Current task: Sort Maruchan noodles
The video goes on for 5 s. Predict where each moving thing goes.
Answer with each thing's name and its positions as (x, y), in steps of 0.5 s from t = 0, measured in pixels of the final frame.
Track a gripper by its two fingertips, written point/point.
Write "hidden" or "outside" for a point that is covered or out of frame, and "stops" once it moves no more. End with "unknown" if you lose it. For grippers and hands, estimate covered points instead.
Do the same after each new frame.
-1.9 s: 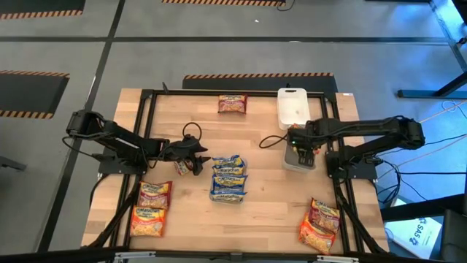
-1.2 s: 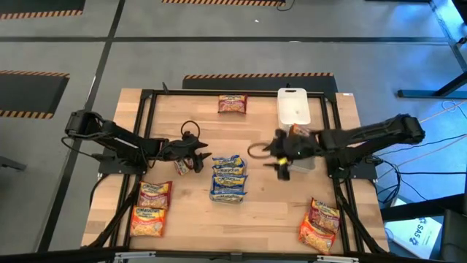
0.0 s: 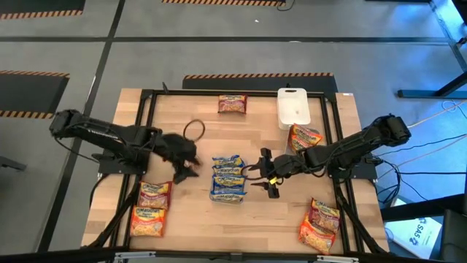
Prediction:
red noodle packet: (155, 195) (155, 195) (158, 188) (166, 172) stops
orange noodle packet: (148, 221) (148, 221) (148, 221) (148, 221) (148, 221) (147, 229) (147, 231) (146, 233) (145, 235) (152, 233) (175, 211)
robot's left gripper: (200, 166)/(199, 177) (163, 203)/(167, 212) (154, 204)/(161, 212) (164, 183)/(169, 192) (145, 200)/(148, 210) (149, 208)/(149, 219) (147, 216)/(148, 225) (144, 222)/(145, 231) (146, 226)/(146, 227) (153, 226)/(153, 226) (172, 206)/(172, 206)
robot's right gripper: (250, 184)/(249, 171) (246, 177)/(245, 164) stops

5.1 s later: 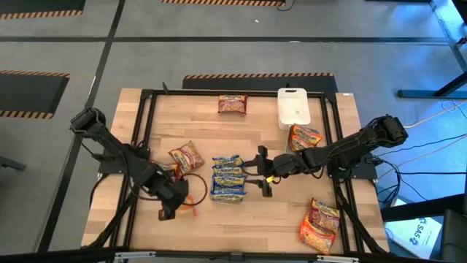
orange noodle packet: (180, 205) (191, 191) (196, 180) (203, 173) (207, 170) (210, 168) (221, 164) (258, 151) (287, 148) (297, 149) (293, 151)
robot's left gripper: (177, 201)/(177, 201) (185, 189)/(185, 189) (194, 177)/(194, 177) (197, 172)/(197, 172) (198, 172)/(198, 172) (199, 171)/(199, 175) (202, 157)/(203, 166) (199, 155)/(200, 163) (206, 154)/(207, 161) stops
robot's right gripper: (243, 180)/(243, 167) (235, 185)/(234, 172) (214, 182)/(214, 167) (203, 179)/(205, 164) (200, 176)/(202, 165) (201, 174)/(201, 169) (218, 165)/(219, 160) (255, 150)/(257, 145) (293, 144)/(294, 140) (302, 145)/(304, 142) (292, 152)/(293, 148)

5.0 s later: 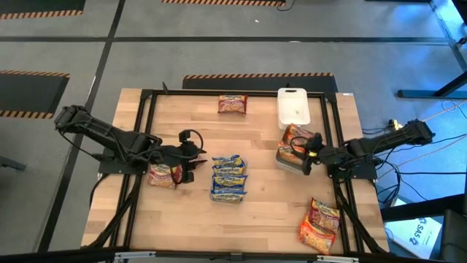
orange noodle packet: (317, 235) (317, 235) (317, 235) (317, 235) (317, 235) (317, 235) (317, 235) (317, 235) (317, 235) (316, 234) (300, 225)
red noodle packet: (324, 216) (324, 216) (324, 216) (324, 216) (324, 216) (324, 216) (324, 216) (324, 213) (323, 208) (323, 205) (322, 203)
robot's left gripper: (207, 153)/(208, 160) (208, 153)/(208, 160) (208, 153)/(208, 160) (211, 155)/(212, 163) (218, 165)/(218, 172) (217, 183)/(216, 190) (215, 188)/(213, 196) (213, 191)/(211, 199) (214, 190)/(212, 197) stops
robot's right gripper: (292, 152)/(293, 148) (292, 151)/(294, 147) (293, 154)/(297, 146) (289, 162)/(290, 153) (267, 191)/(266, 180) (281, 222)/(284, 212) (309, 240)/(320, 236) (311, 230)/(322, 227) (312, 202)/(322, 197) (317, 237)/(323, 228) (299, 235)/(304, 225)

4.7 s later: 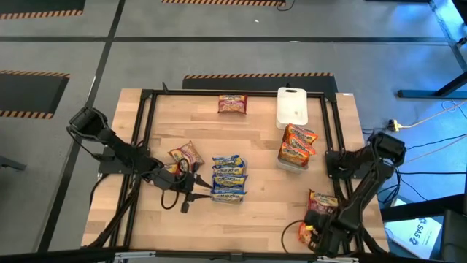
orange noodle packet: (316, 234) (290, 219) (276, 210) (275, 208) (275, 208) (276, 209) (276, 209) (276, 211) (275, 212) (273, 213) (276, 200)
robot's left gripper: (214, 189)/(213, 196) (215, 188)/(214, 195) (217, 191)/(216, 198) (244, 203)/(243, 211) (263, 216)/(262, 224) (272, 223)/(271, 230) (269, 221)/(268, 228) (268, 219)/(268, 226) (268, 218)/(268, 225) (262, 229)/(261, 236) (237, 228)/(235, 235)
robot's right gripper: (315, 239)/(320, 230) (288, 226)/(292, 215) (274, 207)/(276, 197) (277, 195)/(280, 186) (278, 197)/(281, 190) (277, 198)/(280, 191) (274, 203)/(278, 193) (273, 214)/(275, 204) (273, 211)/(273, 207) (273, 210)/(273, 210) (274, 203)/(274, 203)

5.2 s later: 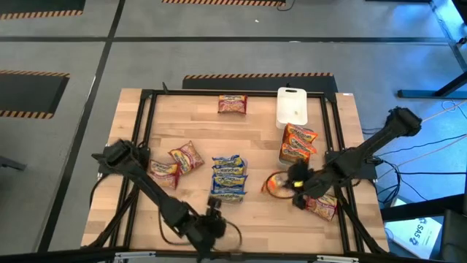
orange noodle packet: (280, 185) (294, 153) (296, 152) (296, 154) (294, 155) (294, 157) (296, 159) stops
robot's left gripper: (226, 220)/(224, 227) (210, 196)/(209, 203) (212, 170)/(212, 177) (214, 169)/(214, 177) (213, 175)/(213, 183) (214, 175)/(213, 182) (215, 171)/(215, 178) (218, 155)/(219, 164) (203, 145)/(206, 152) (172, 152)/(179, 155) (184, 143)/(191, 146)
robot's right gripper: (280, 186)/(280, 186) (297, 154)/(297, 154) (301, 152)/(301, 152) (296, 153)/(296, 153) (291, 156)/(291, 156) (292, 161)/(292, 161) (294, 169)/(296, 159) (266, 171)/(269, 156) (250, 160)/(253, 146) (247, 160)/(251, 147) (247, 164)/(249, 150)

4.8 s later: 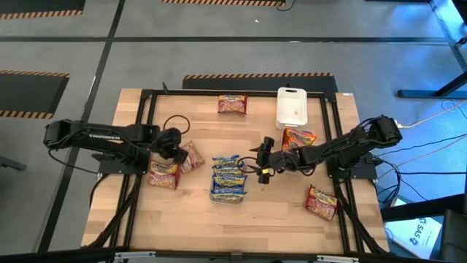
red noodle packet: (188, 157) (192, 154) (195, 152) (195, 152) (197, 151) (199, 150) (202, 149) (205, 145) (209, 142) (212, 140) (216, 137)
robot's left gripper: (178, 157)/(185, 160) (182, 142)/(189, 145) (177, 151)/(183, 154) (179, 151)/(187, 154) (187, 150)/(196, 154) (193, 152)/(199, 156) (196, 150)/(198, 153) (197, 148)/(198, 148) (199, 140)/(199, 140) (208, 136)/(208, 136) (212, 135)/(212, 135)
robot's right gripper: (247, 164)/(250, 151) (246, 164)/(249, 150) (246, 164)/(249, 150) (246, 165)/(248, 152) (246, 165)/(248, 152) (246, 165)/(248, 152) (246, 165)/(248, 152) (245, 165)/(247, 151) (239, 152)/(243, 138) (231, 140)/(234, 127) (216, 141)/(219, 129)

